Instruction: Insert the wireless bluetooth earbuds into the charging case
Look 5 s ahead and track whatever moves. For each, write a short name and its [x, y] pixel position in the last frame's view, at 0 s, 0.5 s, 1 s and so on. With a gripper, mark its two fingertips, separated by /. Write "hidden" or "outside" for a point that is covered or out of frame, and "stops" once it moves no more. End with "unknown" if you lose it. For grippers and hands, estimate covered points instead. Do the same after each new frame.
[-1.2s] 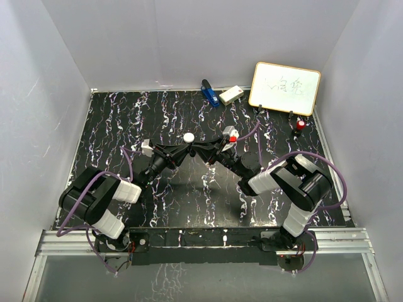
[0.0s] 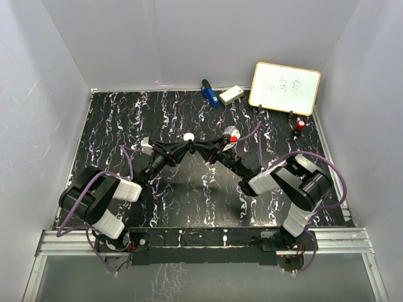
robot's right gripper: [193, 144]/[195, 142] [192, 146]/[200, 137] [202, 132]/[214, 123] [200, 129]/[218, 122] [202, 132]/[219, 125] [204, 136]/[221, 129] [201, 138]/[217, 130] [200, 139]/[217, 131] [200, 143]/[216, 134] [198, 146]/[214, 137] [200, 145]/[217, 136]

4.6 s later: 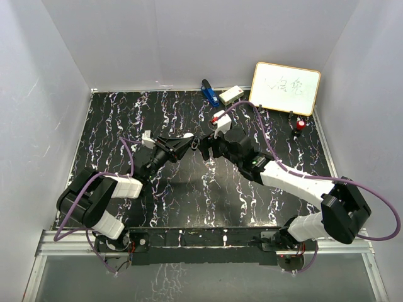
black round charging case: [195, 143] [194, 144] [191, 143] [192, 143] [192, 143] [192, 142] [190, 143] [182, 147] [180, 149] [190, 153] [194, 159]
robot's left gripper: [192, 141]/[191, 139] [191, 141]/[191, 139] [187, 141]/[186, 139] [189, 142]/[188, 139] [188, 142]/[187, 139] [188, 140]/[187, 137] [186, 143]/[185, 140] [183, 147]/[182, 144] [173, 147]/[173, 144] [184, 157]/[186, 155] [188, 160]/[200, 149]
robot's right gripper: [198, 146]/[214, 137] [201, 145]/[219, 137] [207, 163]/[223, 153] [190, 154]/[205, 143] [188, 149]/[204, 140] [187, 147]/[204, 137] [189, 144]/[206, 136] [206, 138]/[227, 131] [212, 137]/[234, 132] [212, 141]/[233, 135] [211, 143]/[232, 137]

